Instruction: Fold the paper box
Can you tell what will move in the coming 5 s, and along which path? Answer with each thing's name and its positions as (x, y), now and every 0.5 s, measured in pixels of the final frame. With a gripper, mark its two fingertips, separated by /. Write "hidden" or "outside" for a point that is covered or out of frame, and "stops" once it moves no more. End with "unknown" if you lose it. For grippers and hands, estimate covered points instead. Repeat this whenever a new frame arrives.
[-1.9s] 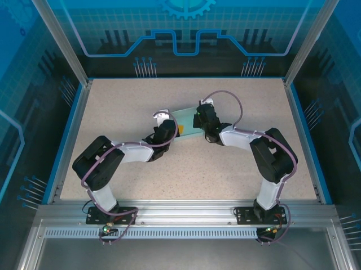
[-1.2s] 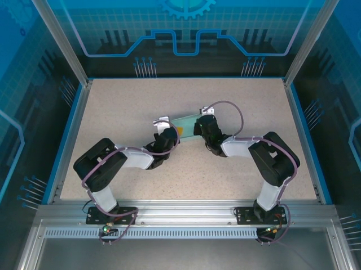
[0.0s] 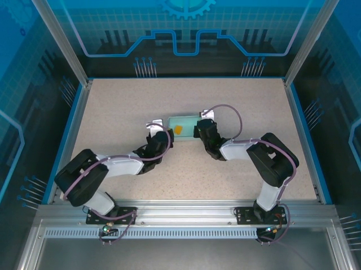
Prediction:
robot's left gripper: (158, 131)/(168, 130) (149, 111)/(163, 110) (170, 101)/(182, 102) (181, 110)/(190, 111) (183, 114)/(191, 115) (182, 120)/(189, 121) (181, 122)/(189, 123) (181, 123)/(189, 123) (181, 123)/(189, 123) (180, 125)/(188, 126) (178, 129)/(186, 129)
robot's right gripper: (201, 122)/(202, 122) (201, 122)/(201, 122) (201, 121)/(201, 121) (200, 121)/(201, 121) (200, 122)/(201, 121) (203, 129)/(205, 129) (203, 132)/(210, 130) (202, 132)/(211, 129) (200, 121)/(209, 120) (200, 127)/(208, 126) (200, 130)/(208, 129)

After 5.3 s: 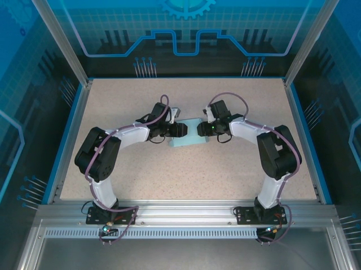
mint green paper box: (188, 132) (188, 132) (188, 132) (188, 132) (189, 132) (190, 131) (189, 131) (190, 135) (192, 137) (194, 139) (195, 140)
robot's left gripper: (178, 131)/(186, 131) (177, 131)/(185, 132) (167, 126)/(177, 126) (166, 132)/(173, 131) (168, 132)/(174, 131) (166, 125)/(177, 124) (173, 116)/(184, 118) (178, 127)/(187, 127) (179, 134)/(189, 135) stops
robot's right gripper: (200, 131)/(208, 130) (199, 131)/(207, 130) (199, 131)/(207, 130) (199, 131)/(207, 129) (200, 129)/(208, 127) (201, 128)/(210, 125) (204, 129)/(216, 126) (205, 133)/(220, 127) (207, 140)/(221, 136) (207, 147)/(217, 149) (204, 145)/(209, 148)

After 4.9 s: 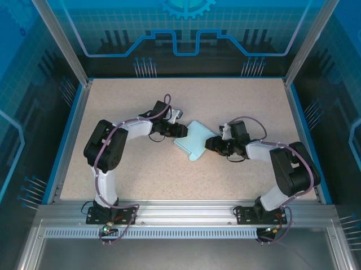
mint green paper box: (196, 140) (194, 139) (193, 137) (194, 136) (195, 136) (195, 135) stops
robot's left gripper: (181, 134)/(187, 134) (180, 133)/(184, 133) (179, 133)/(183, 132) (181, 134)/(184, 133) (182, 136)/(186, 135) (183, 136)/(188, 135) (180, 133)/(187, 131) (172, 127)/(184, 132) (181, 132)/(192, 142) (185, 133)/(193, 142) (186, 134)/(191, 140)
robot's right gripper: (205, 146)/(210, 148) (203, 142)/(206, 144) (203, 138)/(204, 138) (204, 134)/(204, 135) (203, 133)/(203, 134) (201, 131)/(202, 131) (199, 128)/(199, 129) (198, 127)/(198, 127) stops

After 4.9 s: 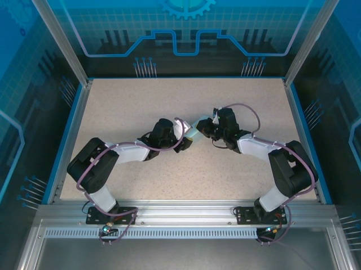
robot's right gripper: (197, 126)/(198, 127) (202, 125)/(208, 127) (208, 114)/(216, 109) (210, 122)/(214, 115) (208, 121)/(211, 117) (207, 119)/(208, 117) (207, 116)/(207, 115) (206, 117)/(206, 117) (206, 119)/(206, 119) (207, 123)/(207, 122) (209, 122)/(209, 122)

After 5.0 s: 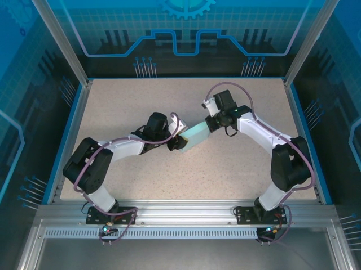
robot's left gripper: (183, 135)/(187, 140) (180, 132)/(189, 141) (172, 127)/(182, 135) (171, 136)/(175, 139) (172, 136)/(175, 137) (174, 136)/(175, 137) (174, 135)/(174, 135) (174, 135)/(174, 135) stops

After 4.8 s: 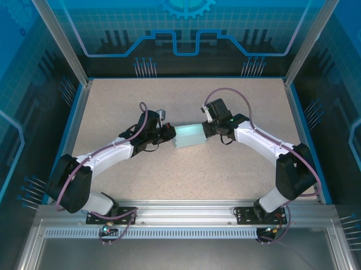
robot's left gripper: (175, 132)/(175, 132) (175, 132)/(175, 132) (173, 133)/(174, 133) (171, 135)/(173, 134) (164, 134)/(173, 132) (167, 135)/(176, 132) (170, 137)/(178, 134) stops

